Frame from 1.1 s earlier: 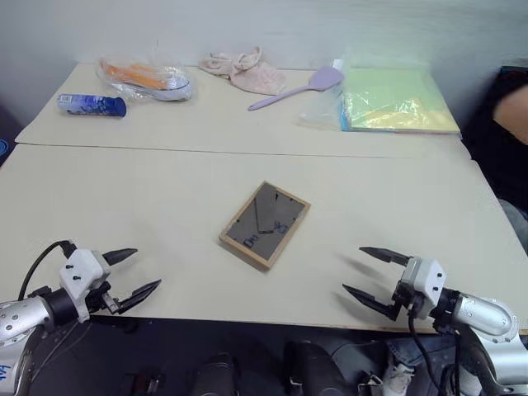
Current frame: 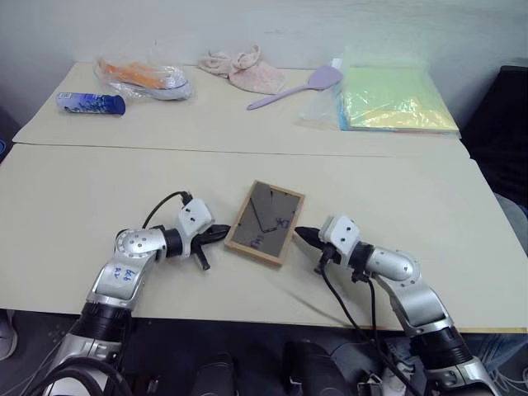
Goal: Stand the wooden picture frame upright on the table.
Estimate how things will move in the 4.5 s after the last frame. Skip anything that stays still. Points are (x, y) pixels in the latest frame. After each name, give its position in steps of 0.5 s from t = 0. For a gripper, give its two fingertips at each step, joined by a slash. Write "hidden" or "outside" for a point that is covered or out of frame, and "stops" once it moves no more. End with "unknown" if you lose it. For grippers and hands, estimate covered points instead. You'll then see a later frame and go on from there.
wooden picture frame: (266, 222) (265, 224) (266, 224) (265, 221) (267, 214) (270, 203) (262, 205) (265, 212) (271, 213) (293, 192)
left gripper: (230, 227)/(228, 233) (223, 238)/(226, 243) (238, 237)/(235, 239) (253, 238)/(246, 242) (261, 238)/(253, 241) (261, 236)/(252, 236) (256, 235)/(249, 239) (256, 237)/(249, 242) (242, 235)/(239, 244) (175, 217)/(190, 245)
right gripper: (295, 228)/(295, 230) (299, 224)/(299, 227) (297, 236)/(297, 239) (298, 235)/(296, 240) (298, 222)/(292, 235) (280, 190)/(270, 225) (291, 195)/(287, 243) (287, 197)/(288, 230) (287, 200)/(289, 220) (307, 205)/(295, 217)

